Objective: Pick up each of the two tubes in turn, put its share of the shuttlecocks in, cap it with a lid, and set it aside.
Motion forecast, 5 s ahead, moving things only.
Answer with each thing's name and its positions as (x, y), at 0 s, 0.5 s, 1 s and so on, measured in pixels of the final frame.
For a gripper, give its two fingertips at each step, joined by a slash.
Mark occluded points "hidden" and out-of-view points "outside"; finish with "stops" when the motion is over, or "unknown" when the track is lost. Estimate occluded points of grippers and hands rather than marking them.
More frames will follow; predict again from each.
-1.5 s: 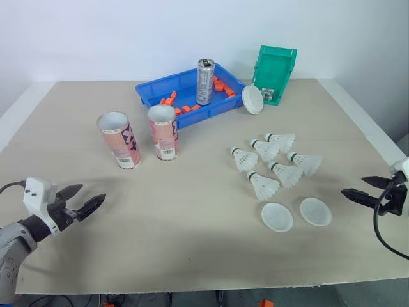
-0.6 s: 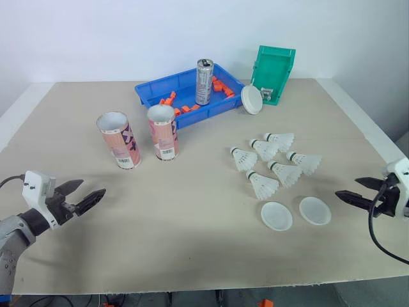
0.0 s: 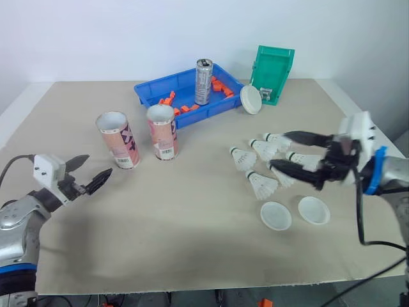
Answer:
pink shuttlecock tube: (120, 140) (120, 139) (121, 139) (121, 140) (121, 141) (123, 146) (133, 166) (142, 185) (147, 193) (153, 194) (156, 194)
white shuttlecock: (262, 185) (262, 185) (262, 185) (262, 185) (262, 185) (262, 185) (262, 185) (262, 185) (262, 185) (265, 182) (251, 185)
left gripper: (89, 155)/(112, 168) (102, 148)/(126, 161) (115, 141)/(139, 154) (118, 141)/(141, 153) (119, 143)/(142, 154) (122, 149)/(141, 160) (129, 169)/(139, 185) (136, 189)/(136, 210) (141, 194)/(139, 215) (145, 194)/(143, 216) (148, 194)/(146, 215)
right gripper: (283, 134)/(269, 162) (257, 147)/(243, 175) (231, 160)/(217, 188) (228, 164)/(214, 191) (230, 164)/(217, 191) (235, 167)/(220, 192) (248, 178)/(230, 198) (261, 189)/(240, 204) (265, 186)/(245, 195) (265, 191)/(257, 194) (258, 187)/(251, 192)

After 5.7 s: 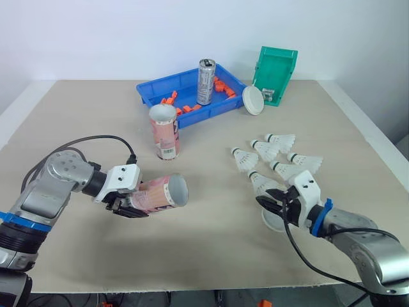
pink shuttlecock tube: (158, 193) (158, 194) (158, 194) (158, 194) (159, 194) (160, 194) (159, 192) (158, 189) (157, 187) (158, 180) (160, 174)
white shuttlecock: (262, 184) (262, 184) (264, 183) (266, 182) (262, 180) (250, 171) (229, 166) (204, 169) (185, 172) hidden hidden
left gripper: (150, 194)/(149, 216) (150, 194)/(149, 216) (150, 194)/(149, 216) (150, 194)/(149, 216) (151, 194)/(150, 216) (151, 194)/(151, 216) (151, 193)/(151, 214) (150, 191)/(151, 212) (149, 188)/(151, 210) (151, 183)/(154, 205) (153, 179)/(157, 201)
right gripper: (265, 191)/(256, 198) (266, 191)/(256, 199) (264, 188)/(246, 201) (264, 186)/(243, 197) (263, 186)/(250, 191) (253, 179)/(248, 182) (235, 173)/(232, 178) (214, 173)/(211, 181) (191, 171)/(193, 189) (210, 168)/(213, 196) (249, 167)/(242, 187)

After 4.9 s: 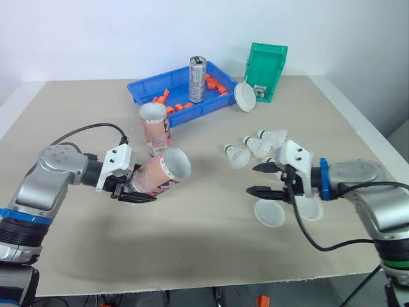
pink shuttlecock tube: (160, 172) (160, 182) (161, 185) stops
white shuttlecock: (238, 156) (238, 156) (238, 156) (229, 158) (214, 166) hidden hidden hidden hidden hidden hidden
white shuttlecock: (281, 168) hidden hidden hidden hidden hidden hidden hidden (281, 168) (277, 165) (261, 165)
left gripper: (153, 177)/(157, 199) (153, 185)/(155, 207) (154, 188)/(156, 210) stops
right gripper: (252, 169)/(246, 190) (238, 160)/(225, 177) (237, 158)/(228, 167) (230, 162)/(226, 167) (223, 170)/(220, 177) (219, 165)/(219, 183) (222, 159)/(223, 187) (251, 165)/(246, 186) (280, 171)/(268, 185) (280, 171)/(272, 178) (263, 169)/(260, 173)

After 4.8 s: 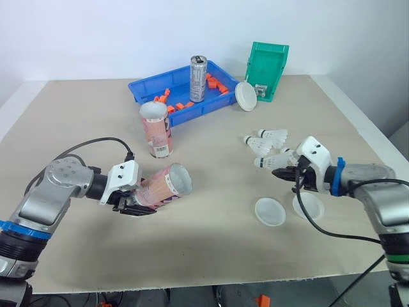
pink shuttlecock tube: (162, 187) (163, 185) (164, 184) (165, 183) (158, 181) (159, 175) (166, 171) (187, 176) (190, 181) stops
white shuttlecock: (273, 163) (242, 168) (210, 172) (178, 177) hidden (170, 164) (173, 161) (190, 165) (191, 170) stops
white round lid: (272, 213) (272, 213) (272, 213) (272, 213) (265, 210) (261, 209) (261, 209) (261, 209) (265, 209) (267, 209) (249, 201)
left gripper: (155, 190)/(157, 212) (156, 188)/(158, 210) (157, 187)/(159, 208) (158, 185)/(160, 207) (153, 183)/(155, 205) (155, 178)/(159, 200) (164, 174)/(170, 196) (189, 178)/(196, 199) (196, 182)/(204, 202) stops
right gripper: (275, 169)/(272, 173) (245, 168)/(243, 173) (215, 167)/(215, 173) (185, 165)/(187, 173) (164, 171)/(166, 177) (161, 169)/(164, 173) (207, 158)/(208, 162) (252, 177)/(254, 186) (252, 188)/(258, 206) (257, 194)/(260, 203) (242, 186)/(243, 191)

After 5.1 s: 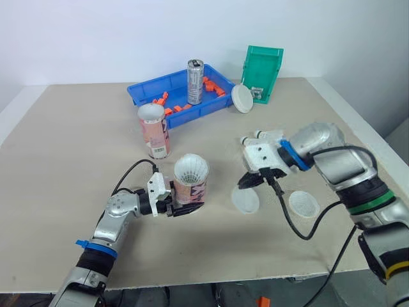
pink shuttlecock tube: (190, 182) (187, 184) (187, 184) (185, 186) (184, 188) (184, 188) (183, 189) (183, 190) (183, 190) (185, 190) (187, 189)
white shuttlecock: (191, 171) (185, 173) (186, 173) (184, 176) hidden hidden hidden hidden hidden hidden hidden
white round lid: (245, 199) (199, 161) (198, 155) (190, 163) (187, 173) (184, 174) (183, 174) (182, 174) (182, 175) (185, 175) (187, 175)
left gripper: (196, 182)/(204, 203) (194, 185)/(201, 206) (194, 185)/(201, 207) (192, 187)/(200, 208) (192, 189)/(199, 211) (192, 189)/(199, 211) (191, 190)/(198, 211) (190, 190)/(197, 212) (190, 190)/(197, 212) (192, 191)/(199, 213) (193, 191)/(201, 214)
right gripper: (238, 184)/(239, 188) (190, 141)/(192, 146) (185, 139)/(187, 145) (178, 146)/(180, 151) (176, 156)/(179, 161) (167, 158)/(181, 170) (170, 165)/(181, 174) (174, 171)/(180, 177) (185, 174)/(187, 182) (207, 170)/(207, 189) (229, 166)/(227, 196)

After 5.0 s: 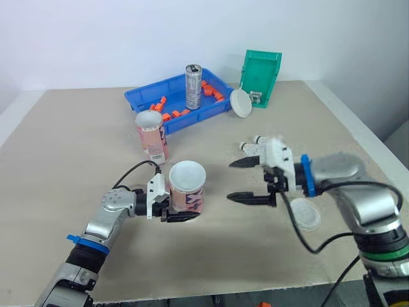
pink shuttlecock tube: (187, 189) (185, 190) (184, 188) (184, 188) (183, 189) (183, 188) (233, 149) (330, 111) (368, 136) (366, 136) (360, 135)
white round lid: (187, 175) (185, 175) (183, 174) (184, 174) (183, 175) (182, 173) (239, 130) (346, 86) (385, 115) (385, 116) (377, 115)
left gripper: (193, 191)/(201, 214) (189, 189)/(196, 218) (174, 185)/(180, 215) (160, 181)/(169, 211) (158, 184)/(167, 214) (159, 183)/(167, 213) (181, 156)/(191, 188) (212, 136)/(223, 166) (218, 138)/(231, 164) (219, 139)/(231, 166) (173, 150)/(192, 167)
right gripper: (229, 166)/(227, 196) (218, 177)/(216, 208) (206, 176)/(204, 208) (199, 174)/(196, 208) (193, 176)/(188, 210) (187, 177)/(182, 209) (236, 143)/(224, 164) (330, 106)/(312, 120) (365, 133)/(346, 145) (358, 141)/(334, 156) (323, 145)/(303, 162)

